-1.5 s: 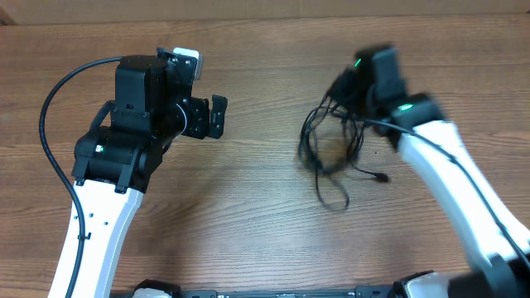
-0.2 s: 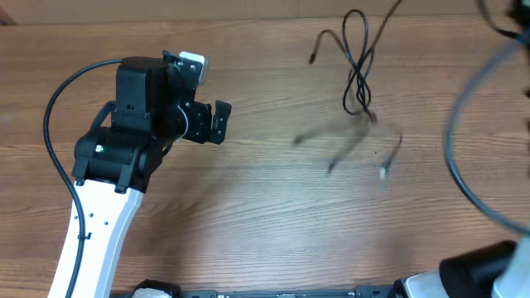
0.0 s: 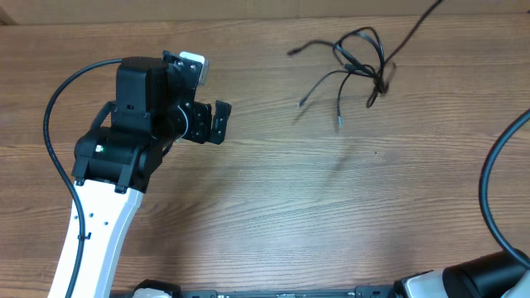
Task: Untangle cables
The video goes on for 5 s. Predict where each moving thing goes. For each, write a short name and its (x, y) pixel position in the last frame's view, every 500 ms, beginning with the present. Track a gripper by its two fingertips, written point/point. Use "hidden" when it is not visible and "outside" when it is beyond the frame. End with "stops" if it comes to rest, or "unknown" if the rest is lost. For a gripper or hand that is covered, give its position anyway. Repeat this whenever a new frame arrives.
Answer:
black cable 1: (377, 54) (380, 67) (384, 79) (392, 89) (398, 95) (372, 84) (298, 55) (274, 60) (301, 46) (296, 50) (305, 50)
black cable 2: (352, 70) (362, 109) (372, 149) (374, 160) (374, 162) (361, 155) (313, 131) (240, 120) stops
black cable with silver plug: (354, 74) (355, 95) (356, 115) (353, 146) (349, 170) (334, 152) (279, 111) (180, 131) stops
robot's left gripper: (182, 95)/(228, 108) (188, 97)/(231, 111) (207, 74)/(248, 90) (320, 54)/(336, 93) (379, 92)/(387, 134) (393, 125)/(393, 125) (296, 2)/(296, 2) outside outside outside outside
robot's right gripper: outside outside outside outside outside outside outside (349, 21)/(369, 20) (324, 12)/outside (310, 5)/outside outside

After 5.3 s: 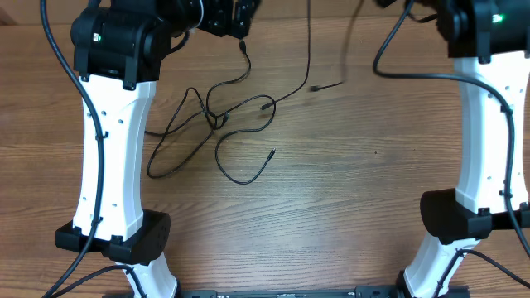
black cable 1: (315, 46) hidden hidden hidden hidden (496, 76) (491, 67) (493, 61) stops
black cable 2: (240, 120) (240, 120) (240, 120) (240, 120) (240, 120) (240, 120) (240, 120) (240, 120) (239, 122) (259, 86) (293, 38)
black cable with silver plug: (180, 131) (180, 131) (180, 131) (180, 131) (180, 131) (180, 131) (180, 131) (180, 131) (180, 131) (212, 108) (259, 80)
robot's left gripper: outside outside/(236, 3) (182, 0)/(233, 24) outside/(235, 10) outside/(238, 10) outside/(238, 10) outside/(242, 4) outside outside outside outside
robot's right gripper: outside outside outside outside outside outside (480, 31)/(515, 44) (334, 7)/outside (258, 120)/(269, 91) (261, 79)/(261, 79) outside

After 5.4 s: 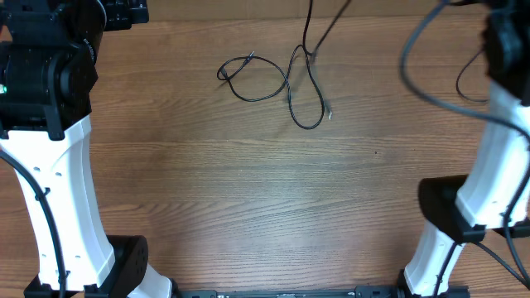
black cable 2: (321, 41) (507, 103) (513, 120) (519, 137) (509, 126) (495, 107) (491, 104) (491, 110) (492, 115) stops
robot's left gripper: outside outside outside outside outside outside outside outside outside (102, 7)/(165, 14) (104, 12)/(166, 20)
robot's right gripper: outside outside outside outside outside outside outside outside (296, 67)/(323, 57) (304, 101)/(327, 106) (320, 102)/(320, 102)

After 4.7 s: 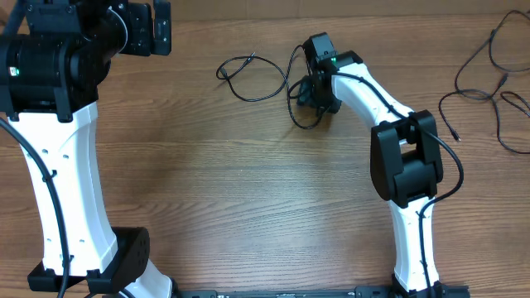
black cable with silver plug: (276, 84) (267, 78) (338, 54) (472, 108) hidden hidden (522, 147) (520, 153) (515, 154) (508, 142) (500, 124)
robot's left gripper: (104, 9)/(166, 17) (104, 12)/(166, 20) (108, 10)/(169, 18) (117, 7)/(177, 16) (119, 7)/(178, 16) (120, 8)/(179, 18) (128, 8)/(186, 19) (131, 12)/(188, 23) (155, 11)/(206, 23) outside outside
robot's right gripper: (305, 100)/(324, 105) (316, 91)/(316, 91) outside outside outside outside outside outside outside outside outside

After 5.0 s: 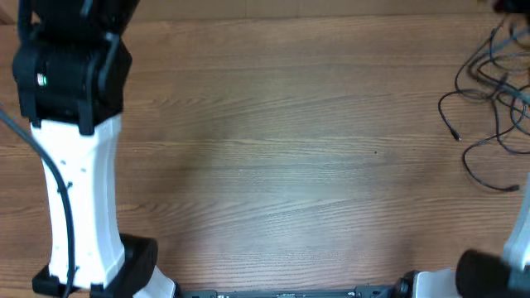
robot's left gripper: outside outside (45, 82)/(130, 84) (57, 80)/(140, 87) (61, 78)/(142, 85) (60, 77)/(142, 85) (118, 79)/(188, 107) (146, 97)/(207, 120) (136, 158)/(186, 162) (138, 175)/(184, 175) (138, 175)/(183, 175)
robot's right gripper: outside (433, 22)/outside (504, 129)/outside (407, 149)/(455, 153) (378, 177)/(417, 178) stops

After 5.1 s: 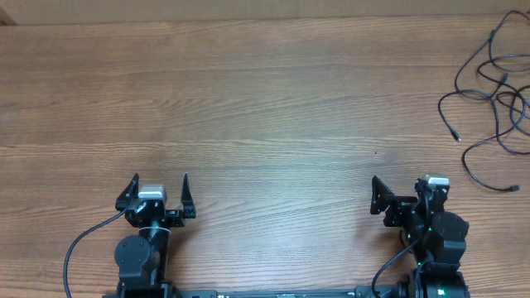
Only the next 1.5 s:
robot's right gripper: (376, 179)/(415, 180) (382, 166)/(422, 166) (382, 168)/(426, 165) (383, 168)/(428, 165)

